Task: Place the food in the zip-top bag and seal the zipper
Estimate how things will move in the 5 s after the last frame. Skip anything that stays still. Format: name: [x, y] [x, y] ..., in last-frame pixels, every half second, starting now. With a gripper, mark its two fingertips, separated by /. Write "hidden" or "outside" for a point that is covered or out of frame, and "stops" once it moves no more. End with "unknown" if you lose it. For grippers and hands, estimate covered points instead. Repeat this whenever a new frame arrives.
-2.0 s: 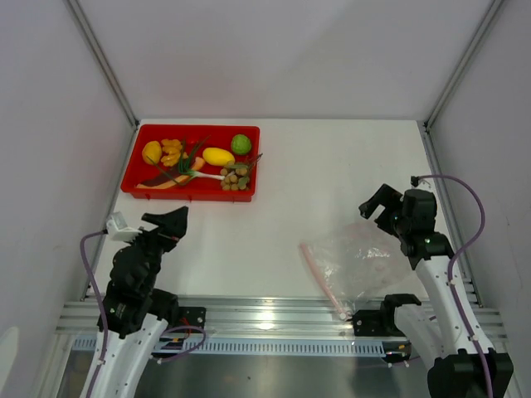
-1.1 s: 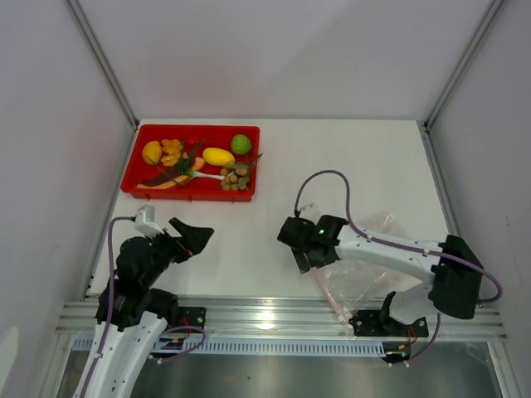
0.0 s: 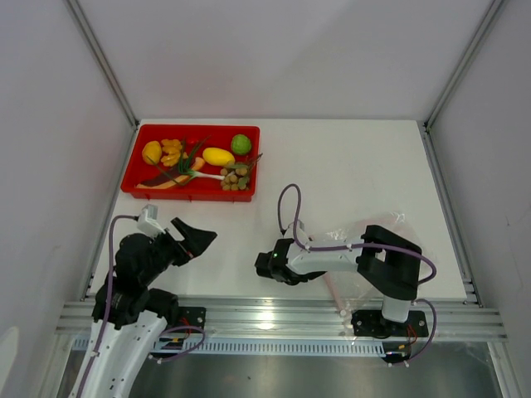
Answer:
clear zip-top bag: [367, 260] [358, 240] [345, 224] [344, 217] stops
robot's left gripper: [197, 243]/[215, 233] [200, 229]/[216, 222] [192, 178]/[213, 168] [193, 175]/[209, 160] [207, 170]/[216, 152] [209, 178]/[215, 161] [203, 173]/[210, 154] [200, 182]/[208, 162] [204, 188]/[210, 172] [210, 178]/[210, 178] [198, 179]/[198, 179]
robot's right gripper: [329, 262]/[329, 262] [326, 231]/[326, 231] [318, 213]/[318, 213] [319, 206]/[319, 206] [319, 207]/[319, 207] stops

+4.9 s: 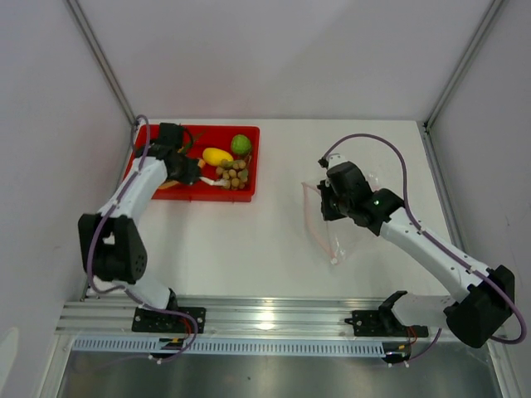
clear zip-top bag: [342, 216] [343, 209] [338, 211] [330, 211] [328, 211] [322, 204] [302, 198] [303, 186] [304, 172] [308, 162] [308, 190]
green onion: [190, 165] [218, 152] [261, 187] [293, 210] [305, 215] [305, 218] [299, 211] [295, 203] [291, 193] [289, 181] [289, 199]
robot's left gripper: [200, 178]/[200, 178] [223, 187]/[223, 187] [263, 229]/[263, 229] [283, 247]/[283, 247] [293, 252]/[293, 252] [295, 256]/[295, 256] [294, 242]/[294, 242] [290, 232]/[290, 232] [297, 215]/[297, 215] [299, 199]/[299, 199] [296, 213]/[296, 213]
robot's right gripper: [323, 209]/[323, 209] [326, 196]/[326, 196] [320, 196]/[320, 196] [308, 198]/[308, 198] [308, 204]/[308, 204] [316, 196]/[316, 196] [305, 202]/[305, 202] [303, 204]/[303, 204] [303, 206]/[303, 206] [300, 200]/[300, 200] [306, 203]/[306, 203]

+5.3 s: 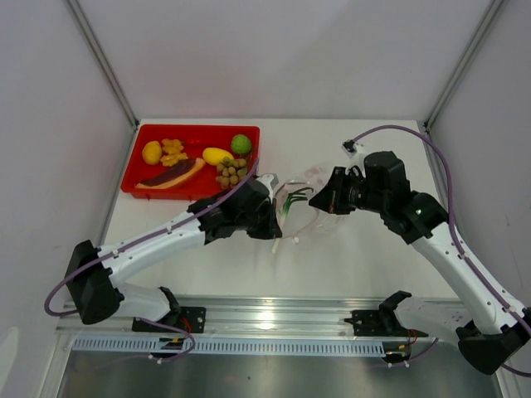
clear zip-top bag: [309, 204] [309, 204] [307, 186] [318, 220] [322, 225] [322, 222] [325, 218] stops
green onion: [289, 208] [297, 204] [295, 189] [317, 215] [323, 217] [324, 215] [326, 210] [327, 207] stops
robot's left gripper: [280, 234]/[280, 234] [295, 224]/[295, 224] [292, 212]/[292, 212] [291, 221]/[305, 221] [259, 213]/[283, 212] [216, 190]/[245, 181] [194, 175]/[214, 159] [199, 171]/[205, 149] [200, 183]/[198, 164] [199, 178]/[194, 159] [194, 170]/[192, 164]
robot's right gripper: [310, 202]/[310, 202] [299, 209]/[299, 209] [299, 213]/[299, 213] [300, 208]/[300, 208] [308, 207]/[308, 207] [311, 208]/[311, 208] stops

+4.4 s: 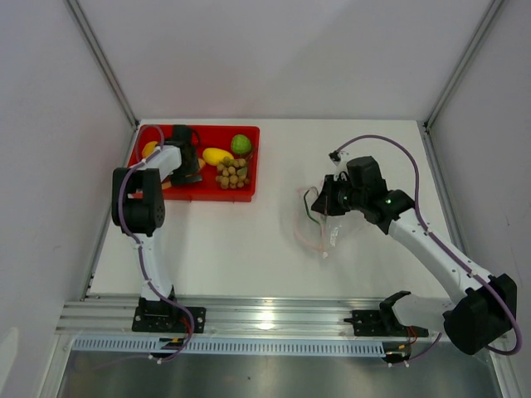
clear zip-top bag: [328, 216] [328, 216] [329, 216] [330, 215] [332, 213] [334, 211] [331, 212] [319, 218] [307, 228] [305, 239] [307, 248]
green onion: [328, 207] [328, 207] [329, 206] [330, 205] [332, 204] [333, 203] [328, 205] [311, 213] [300, 222] [299, 232] [301, 240]
slab of red meat with orange rind: [172, 175] [172, 173] [172, 171] [178, 168] [202, 162] [234, 191] [265, 239] [280, 270] [289, 275] [293, 262] [300, 262]
robot's left gripper: [199, 178]/[194, 159] [194, 170]/[193, 165] [193, 166]/[193, 166] [196, 161]/[196, 161] [219, 168]/[219, 168] [248, 208]/[248, 208] [259, 288]/[259, 288] [264, 304]/[264, 304] [275, 304]/[275, 304] [284, 284]/[284, 284] [287, 276]/[288, 276]
robot's right gripper: [313, 207]/[313, 207] [313, 206]/[313, 206] [314, 205]/[314, 205] [315, 204]/[315, 204] [320, 201]/[320, 201] [321, 197]/[321, 197] [317, 198]/[317, 198] [301, 216]/[301, 216] [297, 229]/[297, 229] [297, 246]/[297, 246] [295, 249]/[295, 249]

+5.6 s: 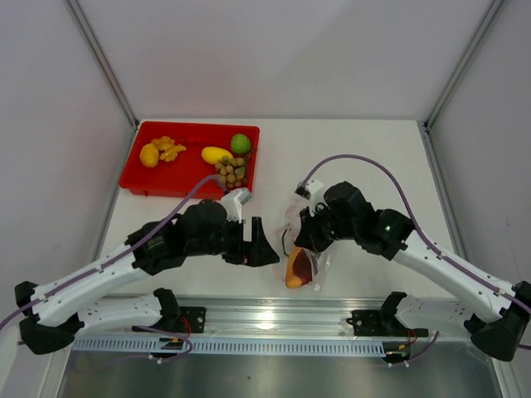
clear zip-top bag: [304, 242] [304, 232] [306, 230] [312, 221] [319, 215] [325, 214] [329, 214] [329, 209] [328, 213] stops
green onion: [297, 239] [295, 229] [297, 222] [297, 219] [302, 223] [314, 223] [321, 218] [324, 211] [322, 215] [321, 218] [320, 219]
slab of red meat with orange rind: [300, 261] [299, 249] [308, 246] [310, 241] [314, 239] [325, 236] [334, 228] [337, 218] [336, 222] stops
robot's left gripper: [256, 254]/[278, 257] [257, 259]/[276, 260] [280, 257]/[281, 257] [303, 199]/[303, 199] [298, 224]/[298, 224] [288, 210]/[310, 212] [231, 171]/[259, 166] [236, 137]/[258, 141] [241, 138]/[256, 148] [240, 149]/[251, 157] [241, 152]/[253, 161]
robot's right gripper: [296, 242]/[296, 242] [297, 225]/[297, 225] [301, 226]/[301, 226] [335, 189]/[335, 189] [340, 200]/[340, 200] [354, 195]/[354, 195] [353, 193]/[353, 193] [345, 193]/[345, 193] [339, 200]/[339, 200] [336, 206]/[336, 206] [335, 205]/[335, 205]

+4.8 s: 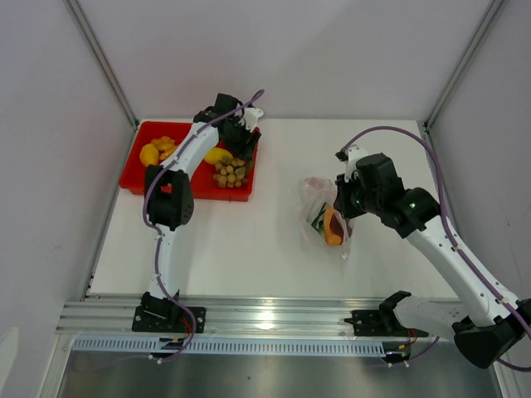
clear zip-top bag: [326, 216] [325, 216] [325, 216] [324, 216] [324, 216] [324, 214] [324, 212] [315, 219] [299, 230] [288, 227] [287, 223]
green onion: [320, 219] [319, 219] [319, 219] [319, 219] [318, 219] [318, 218] [318, 217] [307, 226] [291, 238] [280, 238] [280, 234]
slab of red meat with orange rind: [335, 226] [334, 226] [333, 226] [333, 226] [332, 226] [330, 226] [331, 223] [315, 232] [298, 244] [290, 243] [290, 240]
bunch of tan longans with leaves: [231, 172] [232, 172] [230, 173] [228, 174] [227, 175] [224, 161] [249, 200] [280, 223] [290, 224] stops
robot's left gripper: [241, 151]/[251, 159] [241, 153]/[253, 162] [237, 156]/[246, 162] [239, 167]/[243, 170] [238, 169]/[241, 171] [233, 142]/[236, 143] [257, 176]/[260, 180] [288, 212]/[290, 217] [289, 204]/[290, 210] [295, 209]/[296, 215] [293, 212]/[294, 217]
robot's right gripper: [335, 205]/[335, 205] [334, 206]/[334, 206] [334, 205]/[334, 205] [333, 205]/[333, 205] [332, 206]/[332, 206] [332, 204]/[332, 204] [328, 202]/[328, 202] [314, 208]/[314, 208] [303, 210]/[303, 210] [296, 204]/[296, 204] [296, 199]/[296, 199]

